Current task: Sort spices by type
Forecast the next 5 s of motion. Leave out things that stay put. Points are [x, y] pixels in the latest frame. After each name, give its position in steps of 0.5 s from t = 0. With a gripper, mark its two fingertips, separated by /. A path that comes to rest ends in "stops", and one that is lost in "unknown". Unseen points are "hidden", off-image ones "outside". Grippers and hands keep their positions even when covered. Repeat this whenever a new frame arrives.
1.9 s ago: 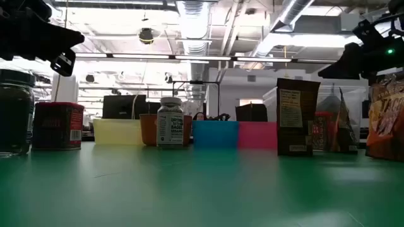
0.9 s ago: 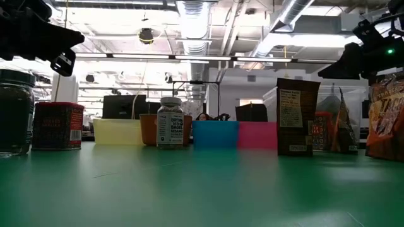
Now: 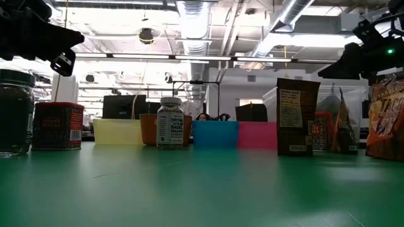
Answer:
robot's left gripper: [78, 46]/[78, 45] [78, 46]/[78, 46] [80, 32]/[80, 32] [79, 40]/[79, 40] [87, 38]/[87, 38] [98, 29]/[98, 29] [101, 15]/[103, 8] [105, 7]/[108, 0] stops
robot's right gripper: [319, 75]/[323, 76] [319, 75]/[323, 76] [319, 75]/[323, 76] [319, 74]/[323, 75] [318, 68]/[323, 75] [309, 49]/[310, 57] [286, 64]/[290, 70] [301, 102]/[309, 101] [304, 111]/[314, 108] [303, 113]/[314, 113] [308, 127]/[318, 126]

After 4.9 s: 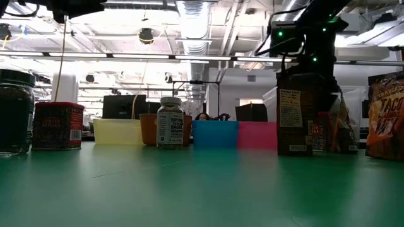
red smoked paprika tin: [321, 131] hidden hidden [234, 89] [214, 110] [216, 126] [216, 131] stops
robot's left gripper: [105, 6]/outside [105, 6]/outside [105, 6]/outside [105, 8]/[107, 1] [105, 10]/[107, 4] [105, 10]/[108, 4] [105, 12]/[108, 7] [99, 20]/[97, 11] [86, 45]/[76, 34] [69, 75]/[59, 75] [60, 88]/[45, 86]
robot's right gripper: [308, 127]/[318, 126] [309, 125]/[315, 125] [266, 78]/[272, 82] [227, 81]/[230, 81] [214, 111]/[214, 109] [214, 119]/[214, 118] [209, 99]/[211, 99] [198, 71]/[199, 71] [193, 67]/[195, 70] [186, 57]/[188, 61] [185, 53]/[187, 58]

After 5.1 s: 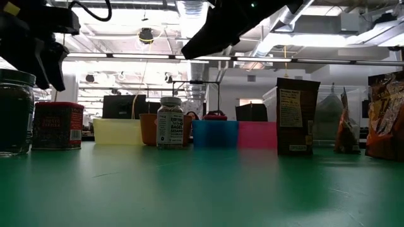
red smoked paprika tin: [58, 126] [58, 126] [62, 126] [81, 111] [119, 110] [147, 123] [154, 127] [154, 127] [154, 127] [154, 127] [173, 116]
robot's left gripper: [63, 89]/[47, 88] [61, 105]/[48, 105] [60, 120]/[47, 122] [78, 108]/[67, 107] [116, 104]/[109, 101] [150, 120]/[144, 119] [161, 68]/[159, 66] [157, 28]/[160, 20] [149, 24]/[153, 19] [127, 24]/[130, 15] [126, 24]/[128, 15]
robot's right gripper: [183, 50]/[186, 55] [182, 47]/[184, 53] [183, 49]/[185, 55] [203, 71]/[203, 73] [227, 90]/[223, 91] [251, 78]/[246, 82] [232, 64]/[229, 70] [171, 66]/[174, 72] [148, 83]/[157, 87] [147, 112]/[156, 113] [159, 117]/[163, 116]

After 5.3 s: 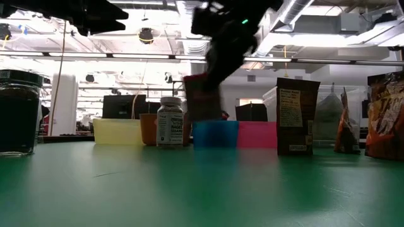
red smoked paprika tin: [203, 98] [206, 83] [208, 98] [210, 112] [211, 120] [214, 121] [214, 124] [214, 128] stops
robot's right gripper: [206, 89]/[203, 91] [207, 79]/[207, 76] [208, 99]/[210, 93] [209, 111]/[211, 105] [213, 117]/[214, 114] [212, 116]/[214, 112] [214, 118]/[215, 115] [214, 118]/[216, 115] [203, 86]/[206, 84] [166, 74]/[169, 78] [154, 97]/[160, 97]

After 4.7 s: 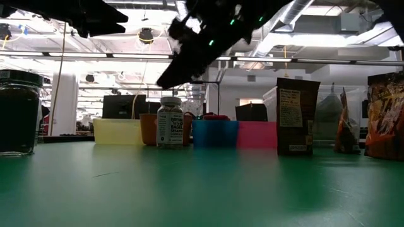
bagel sesame seasoning jar: [170, 124] [171, 124] [181, 123] [229, 98] [248, 105] [249, 115] [248, 124] [247, 127] stops
robot's left gripper: [125, 29]/[128, 20] [125, 29]/[128, 21] [125, 29]/[128, 21] [125, 29]/[128, 20] [125, 29]/[128, 19] [125, 29]/[128, 19] [125, 29]/[128, 19] [125, 24]/[127, 13] [125, 3]/outside outside outside
robot's right gripper: [157, 84]/[162, 88] [159, 106]/[165, 106] [166, 107]/[170, 107] [223, 84]/[224, 87] [239, 100]/[246, 98] [236, 106]/[245, 105] [238, 110]/[247, 108] [235, 98]/[246, 97] [227, 63]/[235, 68] [217, 65]/[225, 70] [220, 39]/[229, 48]

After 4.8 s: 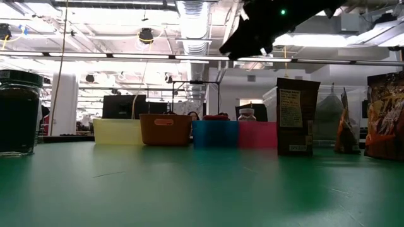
bagel sesame seasoning jar: hidden hidden hidden hidden [19, 79] [86, 93] [140, 113] [145, 121] stops
robot's left gripper: outside outside outside outside outside [114, 69]/[111, 56] [145, 110]/[141, 106] [160, 86]/[156, 82] [162, 55]/[164, 51] [160, 20]/[164, 8] [145, 17]/[147, 5]
robot's right gripper: [220, 50]/[229, 57] [220, 37]/[228, 47] [221, 33]/[228, 44] [221, 33]/[228, 44] [221, 33]/[228, 44] [226, 53]/[233, 59] [233, 68]/[238, 72] [233, 69]/[238, 72] [225, 54]/[229, 61] [176, 57]/[184, 63] [141, 73]/[150, 79]

